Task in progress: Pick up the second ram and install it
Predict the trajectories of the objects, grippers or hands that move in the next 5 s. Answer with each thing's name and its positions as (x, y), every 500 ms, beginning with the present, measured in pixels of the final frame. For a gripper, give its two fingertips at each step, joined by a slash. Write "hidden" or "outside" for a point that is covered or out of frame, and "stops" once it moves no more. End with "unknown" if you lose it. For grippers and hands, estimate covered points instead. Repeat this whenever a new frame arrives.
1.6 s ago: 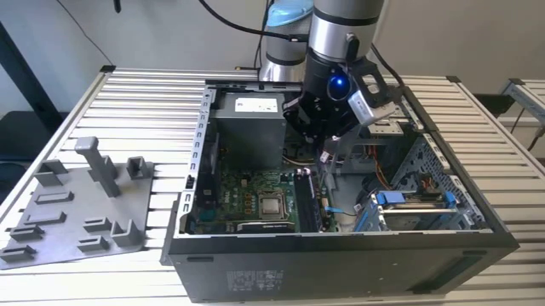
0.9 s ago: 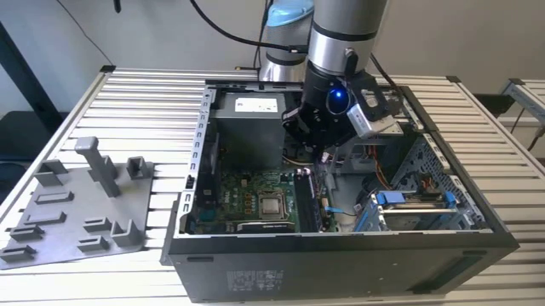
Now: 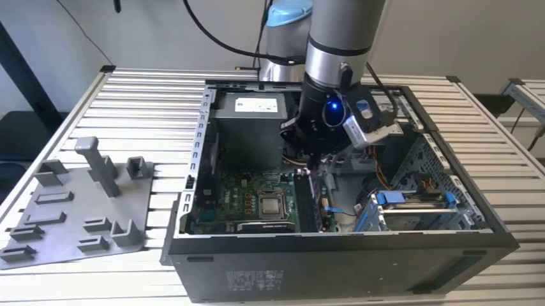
RAM stick: (313, 186) (308, 188) (305, 189) (304, 191) (303, 193) (303, 195) (303, 196) (304, 197) stops
gripper: (315, 165)/(312, 165) (310, 169)/(307, 169) (306, 172)/(304, 172) (305, 175)/(303, 175) (305, 179)/(302, 179) (304, 183)/(302, 183) (304, 184)/(302, 184) (305, 186)/(303, 186) (306, 188)/(303, 188) stops

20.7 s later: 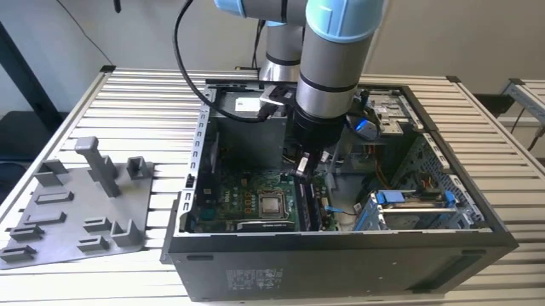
gripper: (306, 181)/(305, 181) (305, 181)/(305, 181) (305, 181)/(305, 181) (305, 181)/(305, 181) (305, 181)/(305, 181) (305, 181)/(305, 181) (306, 182)/(306, 182) (306, 184)/(306, 184) (306, 188)/(306, 188) (306, 191)/(306, 191) (305, 193)/(305, 194)

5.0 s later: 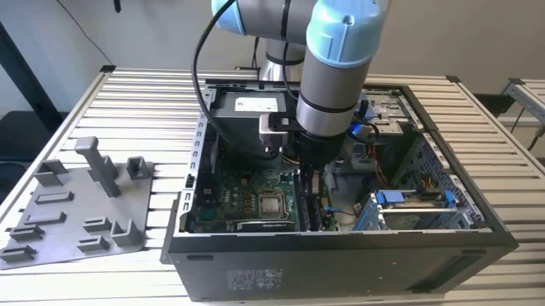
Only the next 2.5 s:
gripper: (305, 193)/(305, 194) (305, 191)/(305, 192) (307, 185)/(307, 186) (308, 181)/(308, 181) (309, 176)/(309, 176) (310, 174)/(310, 174)

